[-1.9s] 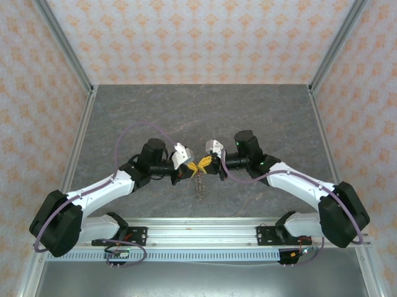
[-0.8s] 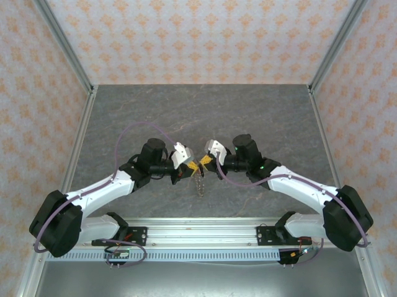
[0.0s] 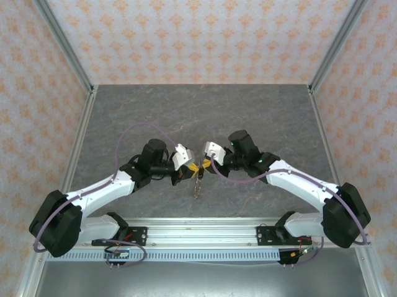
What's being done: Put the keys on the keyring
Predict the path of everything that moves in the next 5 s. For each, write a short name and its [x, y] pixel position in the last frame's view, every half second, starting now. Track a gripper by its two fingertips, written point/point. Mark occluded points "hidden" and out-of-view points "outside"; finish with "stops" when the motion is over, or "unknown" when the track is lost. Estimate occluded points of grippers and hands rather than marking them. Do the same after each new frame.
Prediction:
robot's left gripper: [198, 170]/[198, 170] [198, 170]/[198, 170] [198, 171]/[198, 171] [199, 171]/[199, 171] [197, 170]/[197, 171] [198, 169]/[199, 172] [200, 171]/[200, 171] [200, 173]/[200, 173] [199, 171]/[200, 173] [196, 169]/[197, 172] [184, 157]/[188, 162]
robot's right gripper: [205, 165]/[205, 162] [207, 164]/[210, 158] [202, 168]/[204, 163] [202, 169]/[203, 164] [202, 167]/[202, 167] stops

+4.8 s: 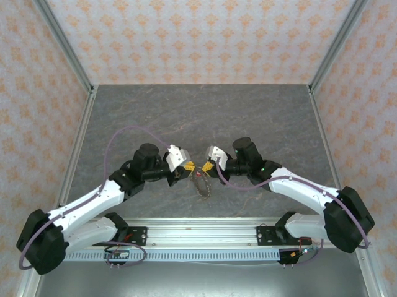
robot's left gripper: [193, 165]/[194, 167] [170, 146]/[187, 164] [160, 144]/[180, 155] [168, 151]/[183, 159] [189, 164]/[195, 173] [195, 167]/[197, 174] [196, 166]/[198, 171] [200, 167]/[201, 170] stops

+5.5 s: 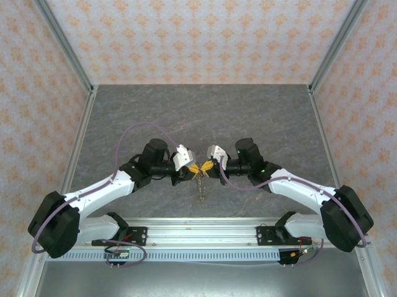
metal keyring disc: [200, 182] [201, 182] [202, 181] [200, 182] [201, 180] [201, 179] [198, 179] [195, 177] [195, 176] [189, 175] [182, 174]
black key: [202, 174] [203, 173] [204, 173] [203, 173] [205, 173] [204, 173] [202, 173] [200, 172] [198, 170] [192, 168] [187, 166]
robot's left gripper: [198, 169]/[199, 172] [199, 170]/[199, 170] [200, 170]/[200, 170] [201, 171]/[201, 171] [200, 170]/[200, 170] [200, 169]/[200, 169] [197, 167]/[197, 167] [194, 166]/[194, 166] [193, 165]/[193, 165] [185, 163]/[185, 163] [181, 163]/[181, 163]
robot's right gripper: [202, 169]/[202, 169] [202, 167]/[202, 167] [207, 171]/[207, 170] [208, 164]/[208, 162] [205, 168]/[205, 167] [203, 169]/[203, 168] [210, 164]/[210, 162] [222, 156]/[223, 155] [245, 148]/[248, 148] [252, 146]/[256, 147] [253, 144]/[257, 145]

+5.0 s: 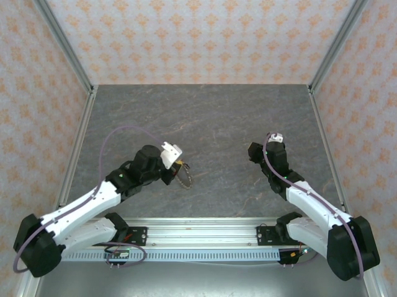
metal keyring disc: [182, 174] [188, 184] [193, 185] stops
black key: [187, 166] [203, 175] [214, 180] stops
red-tagged key: hidden hidden hidden hidden hidden hidden hidden [295, 181] [293, 183] [290, 177] [287, 173]
robot's left gripper: [181, 162]/[181, 162] [200, 174]/[200, 174] [207, 173]/[208, 174] [199, 155]/[204, 159] [152, 143]/[172, 150] [143, 141]/[166, 147] [144, 143]/[166, 149] [147, 144]/[169, 150] [147, 145]/[170, 151] [149, 146]/[171, 153] [151, 145]/[173, 151]
robot's right gripper: [253, 144]/[257, 145] [254, 144]/[258, 145] [259, 145]/[263, 146] [271, 142]/[283, 145] [267, 140]/[283, 143] [267, 139]/[283, 141] [287, 131]/[300, 137] [305, 167]/[311, 178] [297, 181]/[299, 186] [279, 173]/[282, 176] [287, 162]/[293, 167]

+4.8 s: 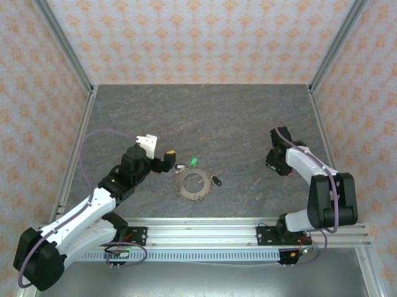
metal keyring disc: [194, 183] [194, 183] [194, 183] [194, 183] [194, 183] [195, 175] [197, 161] [196, 146] [195, 138] [196, 136] [198, 135]
black key: [216, 181] [216, 181] [216, 181] [216, 181] [216, 181] [215, 177] [213, 170] [207, 160] [205, 155] [209, 154] [212, 156]
key with black and white tag: [180, 166] [180, 166] [180, 166] [180, 166] [180, 166] [188, 159] [202, 146] hidden hidden hidden hidden
red-tagged key: [288, 173] [277, 174] [253, 174] [251, 175] stops
robot's left gripper: [150, 145]/[172, 151] [151, 146]/[173, 152] [153, 147]/[174, 153] [176, 170]/[189, 173] [181, 182]/[189, 181] [184, 181]/[187, 181] [168, 169]/[184, 168] [163, 162]/[179, 156] [178, 149]/[188, 143] [186, 141]/[187, 139] [184, 134]/[185, 134]
robot's right gripper: [273, 165]/[279, 169] [286, 169]/[290, 173] [254, 169]/[259, 170] [222, 162]/[230, 164] [207, 171]/[213, 171] [204, 172]/[208, 172] [210, 163]/[211, 163] [210, 143]/[210, 143] [210, 140]/[210, 140] [211, 138]/[211, 138] [220, 139]/[224, 140]

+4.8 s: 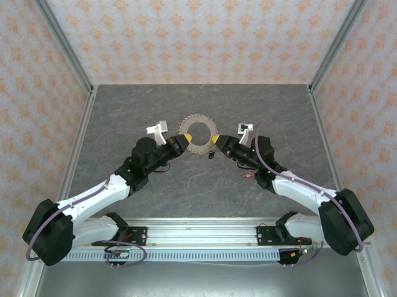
metal keyring disc: [198, 134] [198, 137] [199, 141] stops
black key: [212, 155] [212, 158] [210, 163] [207, 166] stops
robot's right gripper: [213, 138]/[215, 140] [228, 147]/[233, 144] [222, 161]/[225, 156] [219, 164]/[221, 160] [216, 165]/[218, 162] [216, 162]/[218, 159] [216, 161]/[217, 158] [214, 161]/[215, 158] stops

